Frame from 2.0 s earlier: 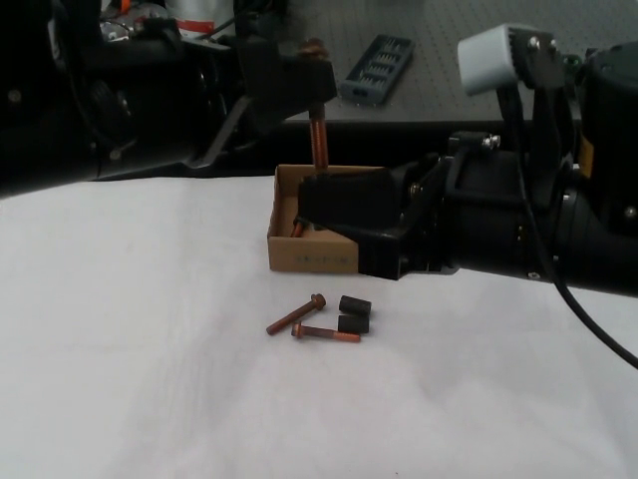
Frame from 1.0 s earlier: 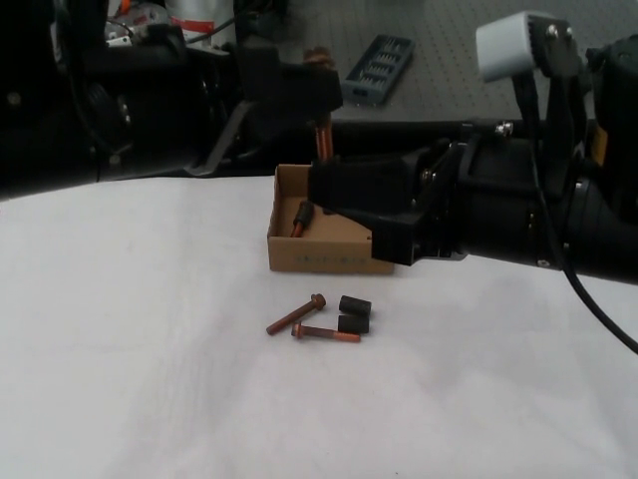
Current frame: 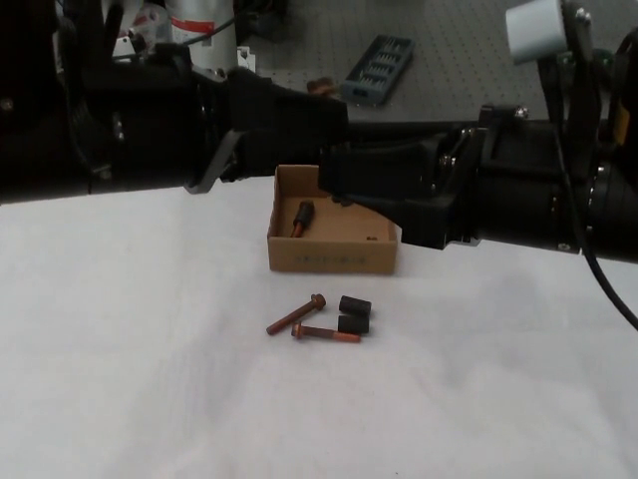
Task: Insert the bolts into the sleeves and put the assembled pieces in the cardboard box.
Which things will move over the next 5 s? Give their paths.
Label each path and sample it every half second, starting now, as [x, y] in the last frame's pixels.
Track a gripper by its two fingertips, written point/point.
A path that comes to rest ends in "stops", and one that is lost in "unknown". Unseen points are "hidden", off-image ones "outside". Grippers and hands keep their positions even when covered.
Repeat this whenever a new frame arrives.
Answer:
copper-colored bolt: [332, 142] [334, 149] [357, 188] [404, 176] [339, 173] [348, 208] [340, 226] [332, 228] stops
black cylindrical sleeve: [338, 176] [341, 183] [355, 174] [401, 163] [334, 160] [343, 197] [334, 220] [323, 223] stops
left gripper: [345, 121]/[338, 124] [347, 127]/[340, 130] [380, 127]/[356, 135] [301, 143]/[289, 149] [5, 243]/[0, 249] outside outside outside outside outside outside
right gripper: [320, 173]/[326, 168] [321, 179]/[327, 173] [334, 172]/[340, 167] [381, 161]/[387, 156] [325, 164]/[331, 155] [337, 199]/[337, 183] [341, 201]/[329, 177] [368, 191]/[357, 166] [451, 262]/[454, 230] [505, 324]/[527, 292] [438, 314]/[441, 285]

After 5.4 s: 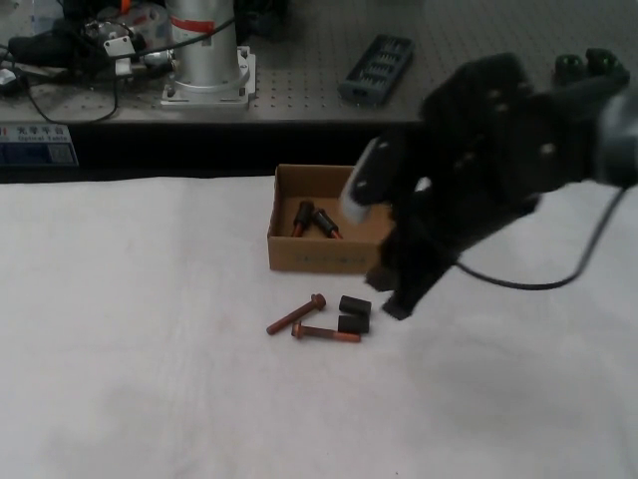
copper-colored bolt: [326, 333] [326, 333] [326, 333] [326, 333] [326, 333] [324, 337] [308, 285] [430, 364] [551, 443] stops
left gripper: outside outside outside outside outside outside outside outside [280, 324]/[262, 290] [368, 326]/[361, 293] [369, 339]/[367, 308]
right gripper: [385, 305]/[372, 279] [352, 322]/[346, 296] [319, 338]/[320, 313] [311, 343]/[314, 319] [310, 345]/[313, 322] [308, 344]/[311, 329] [287, 292]/[290, 276] [403, 366]/[408, 345] [519, 439]/[526, 414] stops

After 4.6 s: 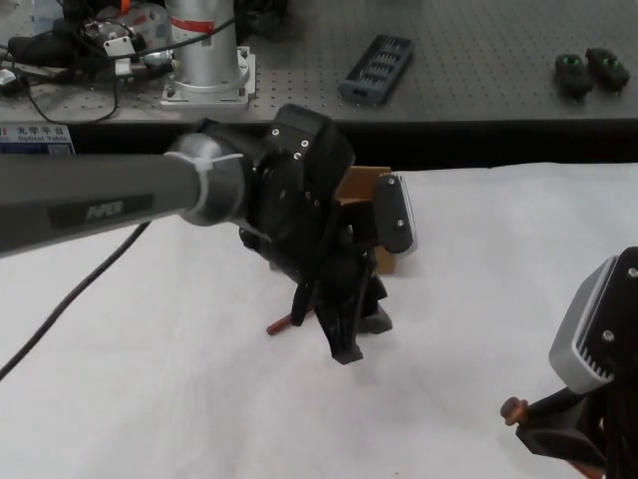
copper-colored bolt: [553, 442] [552, 443] [549, 446] [549, 446] [548, 437] [539, 392] [503, 328] [408, 247] [335, 193] [332, 165] [332, 161]
black cylindrical sleeve: hidden [353, 324] [353, 324] [353, 324] [353, 325] [341, 311] [310, 324] [276, 361] [285, 333] [300, 273] [317, 261]
left gripper: [386, 326]/[381, 293] [365, 342]/[364, 311] [360, 336]/[361, 312] [349, 341]/[350, 314] [350, 336]/[350, 319] [342, 322]/[340, 305] [315, 338]/[311, 321] [287, 382]/[281, 364] [299, 356]/[293, 340] [316, 293]/[310, 280] [333, 280]/[327, 268]
right gripper: [521, 439]/[528, 412] [520, 440]/[527, 413] [517, 443]/[524, 416] [517, 443]/[524, 416] [516, 434]/[523, 408] [509, 388]/[518, 366] [478, 320]/[486, 304] [391, 232]/[396, 223] [320, 170]/[326, 166] [317, 139]/[324, 139] [317, 134]/[324, 135]

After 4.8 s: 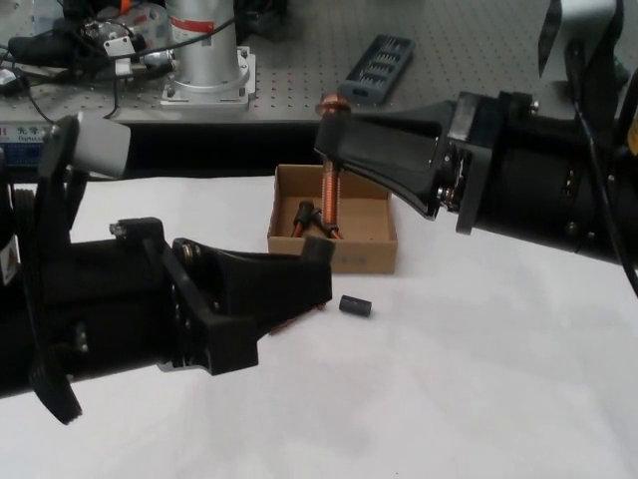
copper-colored bolt: [332, 161] [332, 161] [333, 142] [336, 121] [340, 112] [337, 121] [330, 160] [325, 166] [315, 176] [349, 153] [352, 145]
black cylindrical sleeve: [313, 264] [322, 255] [323, 241] [324, 225] [324, 208] [322, 216] [318, 250] [311, 243] [286, 213] [298, 243] [313, 243]
left gripper: [329, 283]/[323, 271] [338, 275]/[332, 263] [339, 260]/[333, 249] [340, 243]/[334, 233] [340, 227]/[334, 218] [338, 235]/[332, 226] [334, 269]/[328, 258] [327, 262]/[321, 251] [302, 233]/[297, 222] [315, 258]/[309, 248] [329, 260]/[323, 250]
right gripper: [317, 134]/[324, 135] [317, 134]/[324, 135] [319, 113]/[326, 116] [322, 91]/[329, 96] [327, 82]/[334, 88] [324, 91]/[331, 96] [315, 134]/[322, 135] [310, 141]/[317, 142] [300, 152]/[307, 152] [334, 130]/[341, 130] [338, 121]/[345, 122]

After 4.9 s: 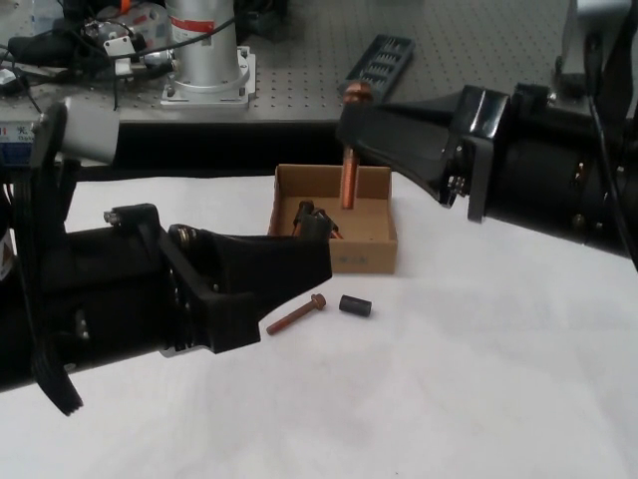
copper-colored bolt: [353, 146] [346, 142] [340, 139] [334, 137] [332, 140] [328, 141] [327, 139] [330, 140] [329, 159] [326, 198] [326, 208]
black cylindrical sleeve: [313, 243] [314, 243] [316, 243] [317, 243] [317, 237] [318, 226] [318, 223] [317, 212] [319, 214] [321, 234] [321, 238]
left gripper: [329, 259]/[323, 249] [331, 260]/[325, 250] [333, 261]/[327, 250] [334, 261]/[328, 250] [334, 254]/[328, 244] [335, 242]/[329, 233] [335, 240]/[329, 230] [335, 228]/[329, 219] [337, 231]/[331, 222] [339, 252]/[334, 242] [339, 257]/[333, 247]
right gripper: [339, 122]/[346, 123] [333, 118]/[340, 120] [327, 114]/[334, 117] [322, 111]/[328, 115] [318, 114]/[325, 118] [314, 117]/[321, 120] [314, 118]/[321, 121] [320, 117]/[327, 120] [318, 136]/[325, 137] [316, 177]/[323, 176] [316, 189]/[325, 185]

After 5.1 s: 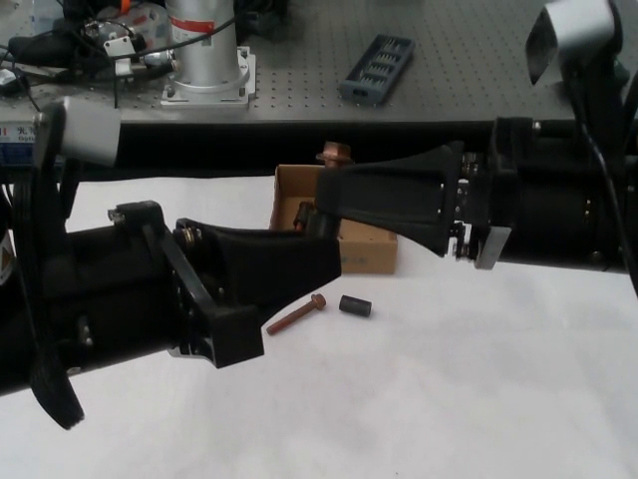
copper-colored bolt: [326, 209] [298, 208] [269, 208] [277, 200] [340, 181] [351, 232] [358, 235] [363, 237] [363, 237] [363, 237] hidden
black cylindrical sleeve: [321, 238] [296, 221] [270, 203] [282, 185] [348, 168] [361, 227] [367, 232] [371, 236] [371, 236] [371, 236] hidden
left gripper: [339, 257]/[333, 247] [312, 238]/[307, 229] [286, 219]/[281, 210] [296, 200]/[291, 190] [360, 181]/[356, 168] [366, 235]/[366, 218] [356, 186]/[360, 171] [310, 174]/[321, 160] [189, 261]/[197, 247] [95, 352]/[90, 336] [88, 350]/[82, 334]
right gripper: [316, 190]/[325, 186] [359, 215]/[368, 210] [402, 241]/[412, 235] [466, 288]/[478, 280] [560, 366]/[580, 355] [563, 356]/[583, 346] [564, 358]/[584, 348] [582, 373]/[602, 362] [610, 393]/[630, 380] [576, 381]/[592, 367] [483, 354]/[493, 335]

